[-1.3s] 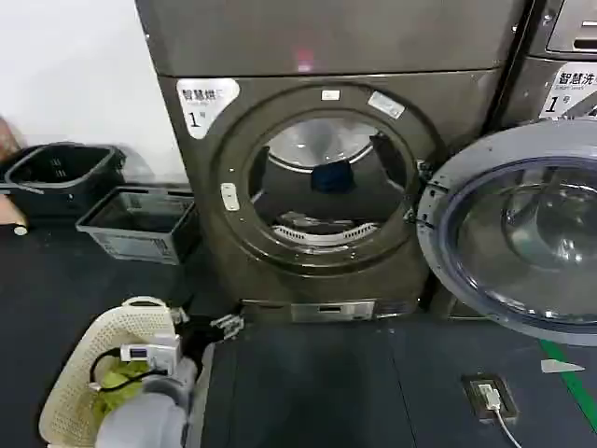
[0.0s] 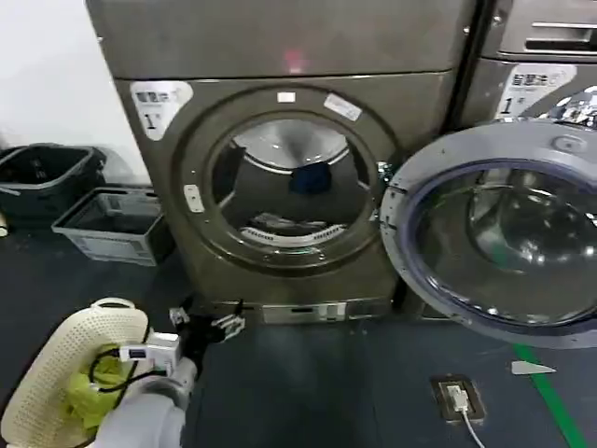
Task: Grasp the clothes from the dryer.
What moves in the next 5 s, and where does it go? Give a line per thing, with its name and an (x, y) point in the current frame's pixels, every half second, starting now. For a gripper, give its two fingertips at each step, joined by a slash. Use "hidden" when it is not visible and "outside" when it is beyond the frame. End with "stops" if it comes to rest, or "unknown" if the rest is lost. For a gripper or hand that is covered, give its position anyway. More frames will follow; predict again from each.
gray-brown garment: (287, 225) (267, 226) (248, 226) (237, 226) (234, 232) (235, 245) (235, 261) (235, 278) (236, 296) (238, 309) (240, 320)
robot's left gripper: (204, 300)/(240, 305) (209, 301)/(245, 305) (212, 302)/(248, 307) (212, 300)/(248, 306) (208, 298)/(244, 303) (205, 300)/(242, 304) (205, 299)/(242, 304) (205, 300)/(241, 305) (205, 300)/(241, 305) (202, 300)/(239, 305) (208, 282)/(236, 300)

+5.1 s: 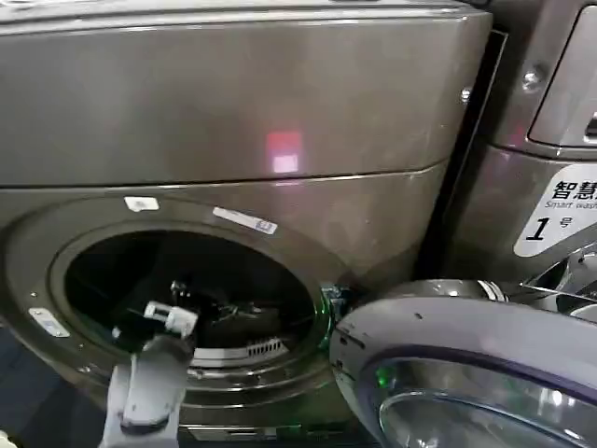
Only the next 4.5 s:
gray-brown garment: (240, 322) (240, 322) (240, 322) (240, 322) (241, 322) (243, 319) (252, 303) (257, 285) (259, 274) (256, 276)
robot's left gripper: (210, 282)/(236, 303) (242, 270)/(238, 301) (261, 295)/(252, 325) (262, 311)/(254, 341) (258, 333)/(258, 333) (262, 329)/(262, 329) (276, 297)/(276, 297) (283, 254)/(283, 254) (260, 212)/(260, 212) (238, 231)/(238, 231)

